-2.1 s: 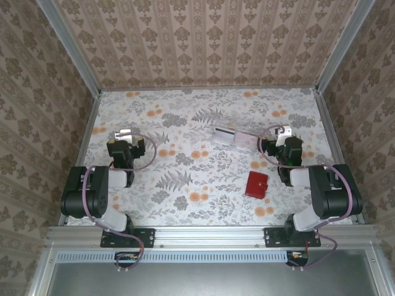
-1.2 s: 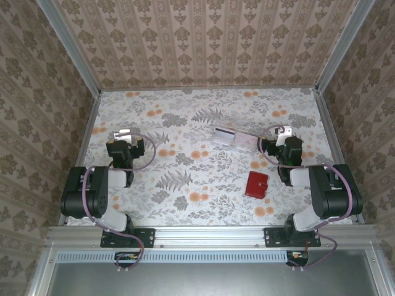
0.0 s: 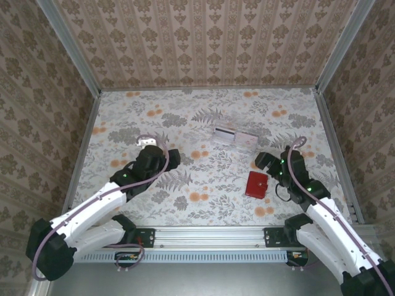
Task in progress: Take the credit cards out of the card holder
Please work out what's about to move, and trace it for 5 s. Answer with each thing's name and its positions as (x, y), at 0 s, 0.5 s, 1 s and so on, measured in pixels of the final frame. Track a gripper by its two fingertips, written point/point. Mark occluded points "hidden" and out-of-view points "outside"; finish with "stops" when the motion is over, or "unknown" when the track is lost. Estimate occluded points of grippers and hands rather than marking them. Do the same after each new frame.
red card holder: (257, 185) (257, 185) (244, 179) (232, 173) (222, 169) (212, 165) (207, 163) (207, 163) (207, 163) (206, 164) (203, 171)
robot's left gripper: (152, 156)/(174, 152) (151, 160)/(172, 155) (148, 163)/(170, 158) (148, 167)/(169, 162) (147, 166)/(168, 162) (147, 167)/(168, 163) (153, 165)/(173, 162) (160, 166)/(180, 162) (160, 164)/(180, 161) (160, 164)/(180, 160) (173, 169)/(183, 165)
robot's right gripper: (261, 157)/(279, 168) (248, 178)/(268, 187) (217, 174)/(238, 179) (205, 165)/(226, 166) (224, 173)/(245, 178) (206, 162)/(227, 163) (201, 157)/(221, 156) (205, 162)/(214, 160) (207, 164)/(213, 162) (210, 163)/(211, 163) (203, 170)/(204, 169)

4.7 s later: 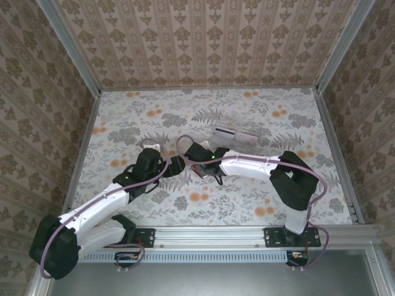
red card holder: (205, 165) (202, 175) (202, 178) (202, 178) (202, 178) (202, 178) (198, 177) (194, 176) stops
robot's left gripper: (163, 165)/(181, 161) (180, 171)/(184, 169) (192, 177)/(192, 177) (193, 176)/(193, 176) (193, 176)/(193, 176) (177, 170)/(180, 168) (168, 173)/(171, 172) (166, 178)/(170, 176) (167, 178)/(170, 176) stops
robot's right gripper: (209, 164)/(209, 164) (203, 174)/(204, 174) (202, 176)/(202, 176) (207, 174)/(207, 174) (204, 177)/(211, 174) (202, 179)/(219, 177) (195, 171)/(210, 172) (188, 169)/(204, 167) (189, 172)/(201, 166) (193, 175)/(199, 171) (195, 172)/(196, 171)

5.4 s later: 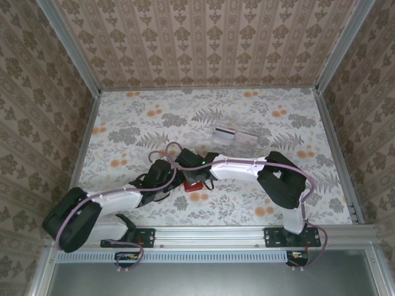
red card holder: (193, 179) (194, 178) (195, 175) (193, 176) (194, 177) (201, 178) (207, 179) stops
robot's left gripper: (182, 175)/(183, 175) (186, 174)/(186, 174) (186, 173)/(189, 172) (161, 166)/(173, 159) (159, 171)/(171, 166) (172, 175)/(183, 172) (187, 176)/(197, 175) (193, 175)/(203, 174) (193, 176)/(203, 174) (192, 179)/(202, 178) (202, 177)/(212, 177)
robot's right gripper: (194, 174)/(194, 174) (196, 173)/(196, 173) (202, 168)/(202, 168) (193, 162)/(194, 162) (202, 163)/(202, 163) (231, 173)/(231, 173) (233, 174)/(239, 175) (223, 171)/(235, 171) (223, 174)/(227, 173) (225, 175)/(227, 175) (225, 176)/(228, 176)

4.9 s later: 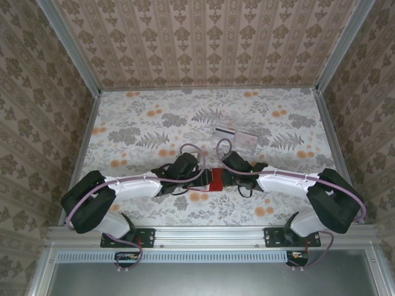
robot's left gripper: (200, 177)/(210, 176) (215, 178)/(224, 178) (218, 181)/(226, 182) (212, 178)/(221, 178) (195, 175)/(203, 174) (192, 176)/(201, 175) (183, 175)/(191, 174) (187, 177)/(188, 177) stops
robot's right gripper: (225, 176)/(228, 176) (234, 173)/(240, 173) (232, 173)/(239, 173) (226, 176)/(231, 176) (227, 177)/(231, 178) (226, 174)/(232, 174) (201, 170)/(207, 170) (205, 179)/(209, 179) (204, 178)/(207, 179) (206, 177)/(206, 178) (212, 178)/(212, 178)

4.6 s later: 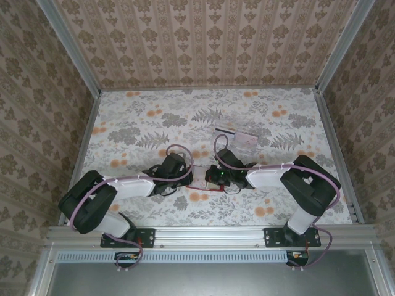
pale pink credit card: (214, 179) (214, 179) (214, 179) (213, 178) (213, 178) (212, 178) (211, 177) (211, 176) (211, 176) (217, 175) (224, 163)
robot's right gripper: (206, 177)/(207, 177) (213, 178)/(214, 178) (212, 178)/(213, 178) (212, 178)/(213, 178) (214, 177)/(217, 178) (212, 178)/(215, 179) (210, 177)/(213, 178) (209, 176)/(210, 177) (213, 177)/(213, 177) (221, 176)/(221, 176) (230, 165)/(231, 165)

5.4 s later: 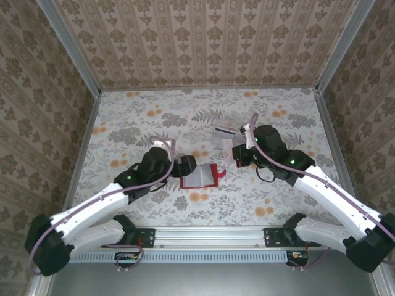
pale pink credit card: (229, 151) hidden hidden hidden hidden hidden hidden hidden hidden (246, 140) (246, 140)
robot's left gripper: (177, 161)/(193, 160) (161, 169)/(179, 168) (159, 172)/(177, 171) (158, 173)/(176, 173) (157, 174)/(175, 174) (157, 174)/(175, 174) (156, 175)/(174, 174) (156, 175)/(174, 174) (157, 175)/(174, 174) (159, 174)/(178, 172) (174, 171)/(190, 170)
robot's right gripper: (233, 151)/(233, 151) (238, 143)/(238, 143) (240, 142)/(241, 141) (244, 138)/(244, 138) (245, 140)/(245, 139) (247, 141)/(247, 141) (246, 141)/(247, 138) (249, 137)/(250, 133) (249, 133)/(251, 129) (253, 136)/(260, 132) (244, 161)/(250, 160)

